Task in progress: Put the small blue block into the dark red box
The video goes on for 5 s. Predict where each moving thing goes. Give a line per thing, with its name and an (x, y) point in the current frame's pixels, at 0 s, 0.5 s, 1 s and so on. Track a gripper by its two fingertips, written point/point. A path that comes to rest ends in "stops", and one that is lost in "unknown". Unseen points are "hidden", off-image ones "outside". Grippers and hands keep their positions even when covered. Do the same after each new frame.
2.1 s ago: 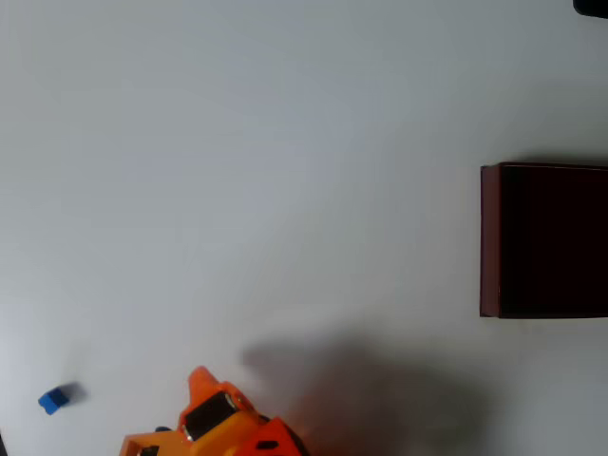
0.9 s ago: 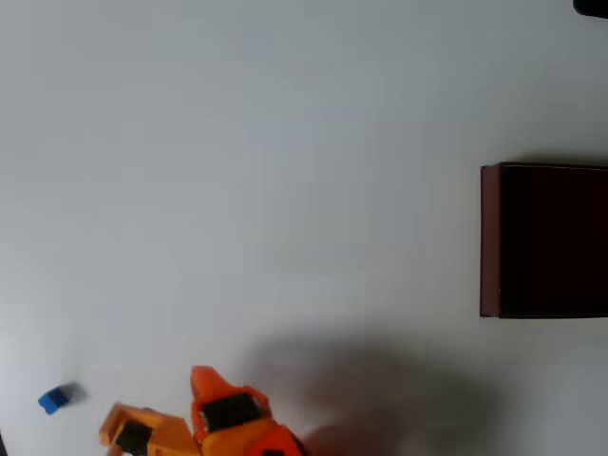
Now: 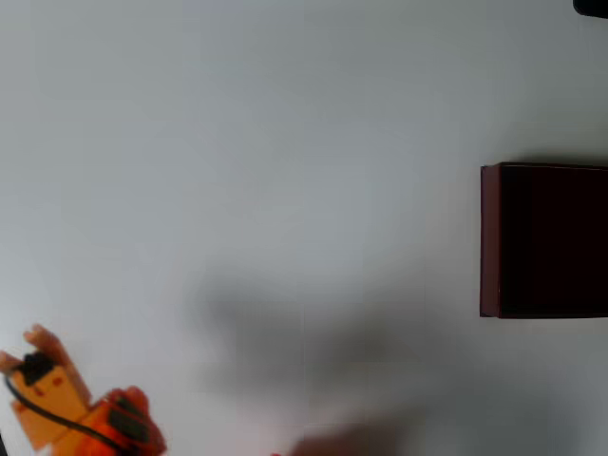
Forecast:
orange robot gripper: (136, 389)/(116, 395) (92, 402)/(62, 410) (71, 401)/(36, 408) (64, 391)/(32, 404) (57, 381)/(28, 399) (74, 383)/(42, 402) (72, 390)/(41, 408) (71, 389)/(39, 408) (68, 385)/(38, 406) (64, 381)/(37, 403) (68, 379)/(41, 400)

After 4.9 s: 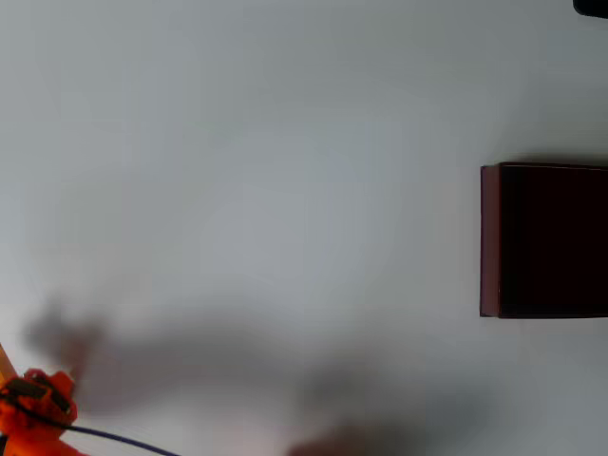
orange robot gripper: (66, 376)/(40, 398) (76, 391)/(47, 407) (66, 395)/(45, 408) (221, 348)/(200, 360) (377, 301)/(356, 312) (532, 255)/(512, 264) (597, 243)/(566, 262) (498, 267)/(476, 281) (323, 330)/(312, 337) (226, 359)/(218, 365) (196, 371)/(188, 378)

